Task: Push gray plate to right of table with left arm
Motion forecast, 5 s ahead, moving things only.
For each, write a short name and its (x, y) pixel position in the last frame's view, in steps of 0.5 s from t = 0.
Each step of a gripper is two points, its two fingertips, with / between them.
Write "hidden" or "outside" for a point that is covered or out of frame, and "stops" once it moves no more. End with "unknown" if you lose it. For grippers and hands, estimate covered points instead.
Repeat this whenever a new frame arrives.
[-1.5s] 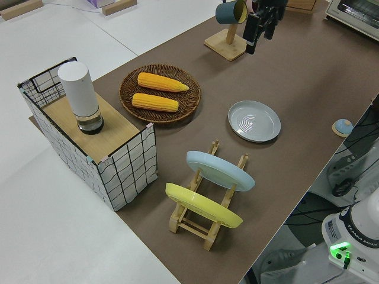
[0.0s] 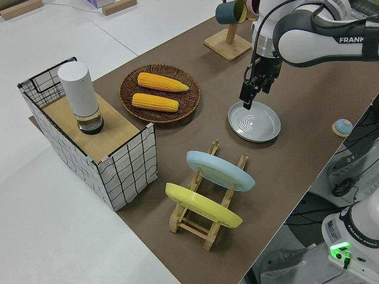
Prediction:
gray plate: (254, 121) (254, 121) (254, 121) (254, 121) (254, 121) (255, 121) (256, 120) (258, 119) (265, 110) (273, 101) (281, 93)
black robot gripper: (247, 108)/(265, 92) (247, 119)/(265, 103) (244, 133)/(262, 117) (241, 140)/(259, 123) (238, 145)/(255, 128) (238, 144)/(252, 130) (241, 140)/(250, 131) (244, 135)/(248, 132) (253, 126)/(256, 123) (262, 116)/(264, 113) (270, 108)/(273, 105)

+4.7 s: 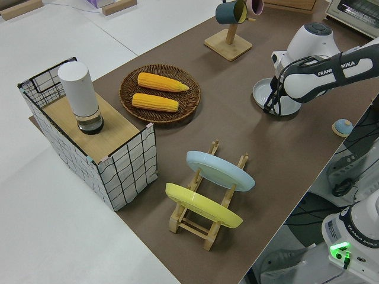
gray plate: (277, 96) (284, 90) (291, 83) (298, 76) (307, 68) (314, 62) (317, 59) stops
black robot gripper: (266, 112)/(268, 109) (274, 105)/(276, 102) (282, 98)/(284, 95) (291, 90)/(293, 87) (301, 83)/(303, 80) (308, 77)/(311, 74) (312, 74)/(315, 70) (314, 73)/(316, 69) (312, 76)/(319, 67) (311, 79)/(321, 65) (305, 75)/(316, 61)

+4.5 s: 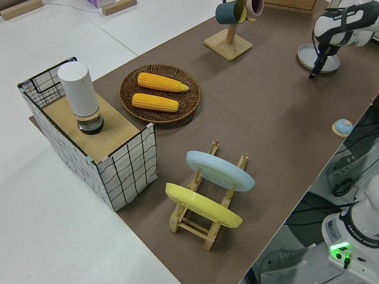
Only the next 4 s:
black robot gripper: (311, 79)/(322, 64) (305, 75)/(316, 61) (298, 71)/(310, 57) (290, 69)/(302, 55) (275, 71)/(291, 56) (261, 73)/(280, 57) (248, 74)/(269, 59) (245, 68)/(267, 52) (245, 60)/(267, 44)

